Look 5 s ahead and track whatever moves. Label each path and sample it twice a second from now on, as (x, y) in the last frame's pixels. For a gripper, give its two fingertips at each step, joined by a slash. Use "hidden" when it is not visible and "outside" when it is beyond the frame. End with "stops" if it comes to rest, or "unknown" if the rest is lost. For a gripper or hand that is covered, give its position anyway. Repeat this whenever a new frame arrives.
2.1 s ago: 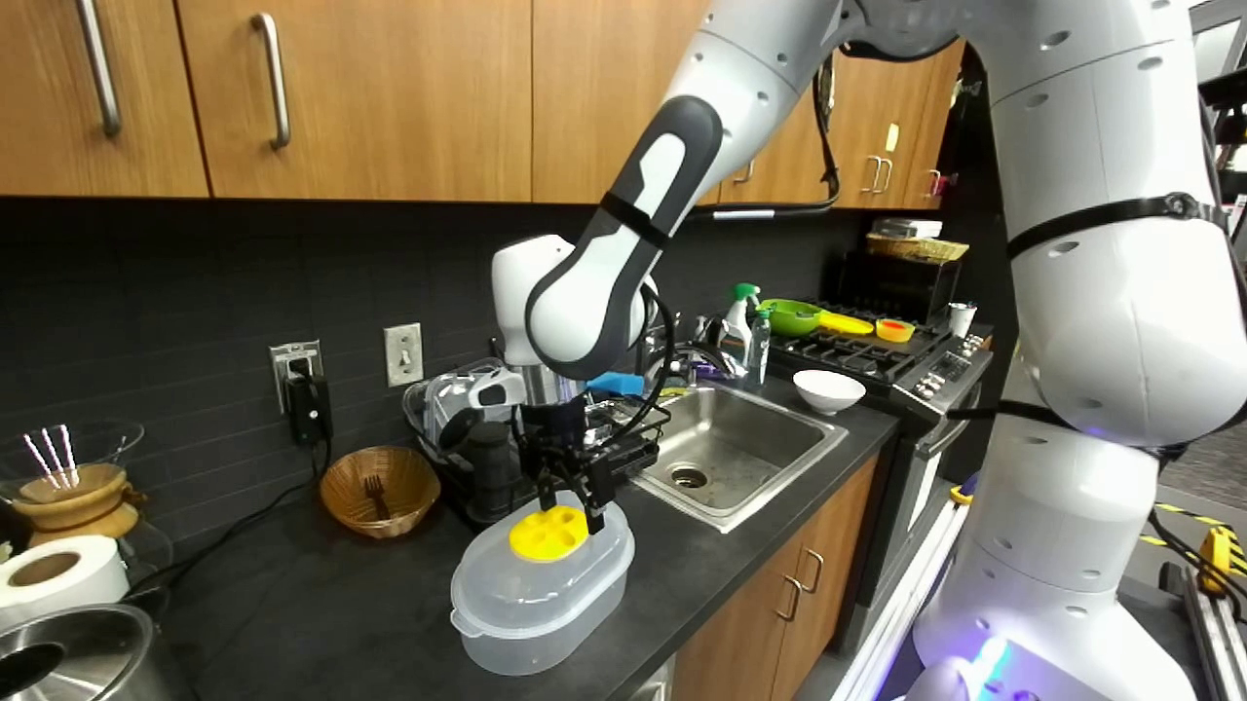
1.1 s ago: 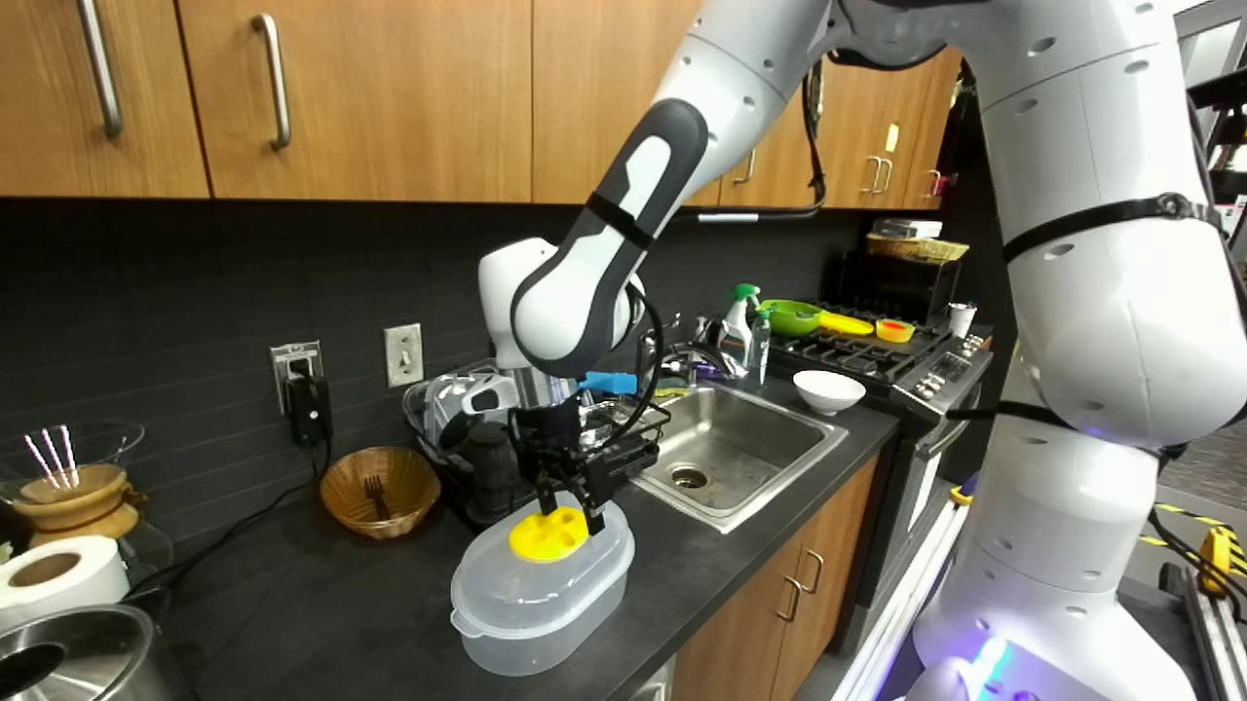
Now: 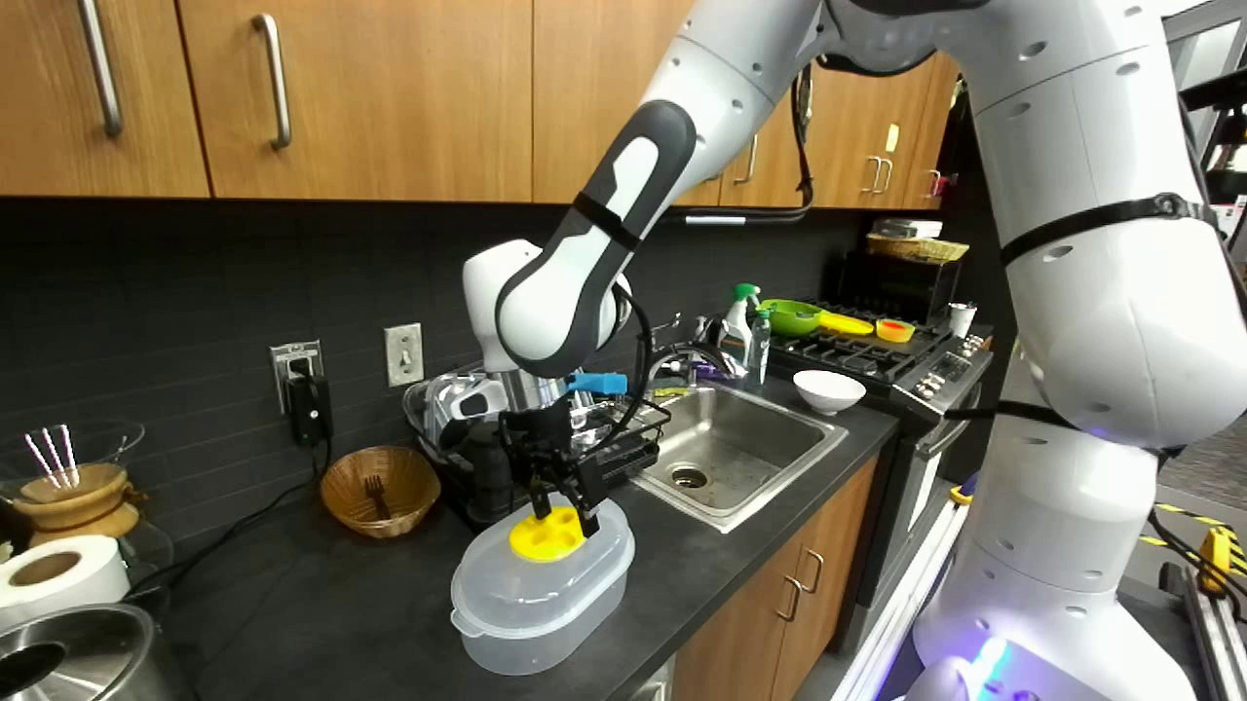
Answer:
gripper: (546, 515)/(590, 530) (548, 517)/(592, 532) (549, 516)/(592, 530) (548, 516)/(591, 529) (546, 517)/(590, 530) (541, 521)/(586, 535) (539, 522)/(585, 536) (546, 518)/(591, 532) (549, 514)/(592, 528) (549, 513)/(568, 521) (559, 516)/(559, 516)

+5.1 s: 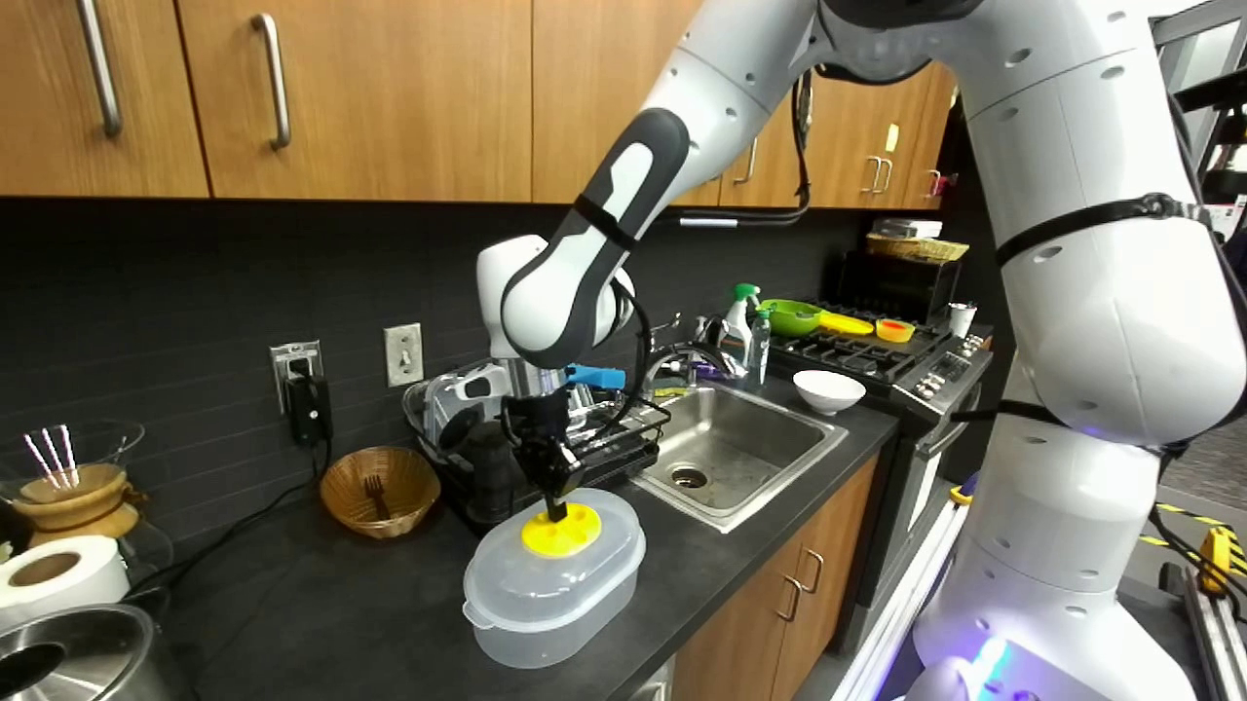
gripper: (559, 516)/(559, 516) (554, 514)/(569, 520) (539, 504)/(575, 521) (526, 489)/(568, 512) (525, 484)/(566, 508) (526, 484)/(567, 508) (528, 484)/(568, 509) (535, 485)/(575, 510) (554, 493)/(597, 514) stops

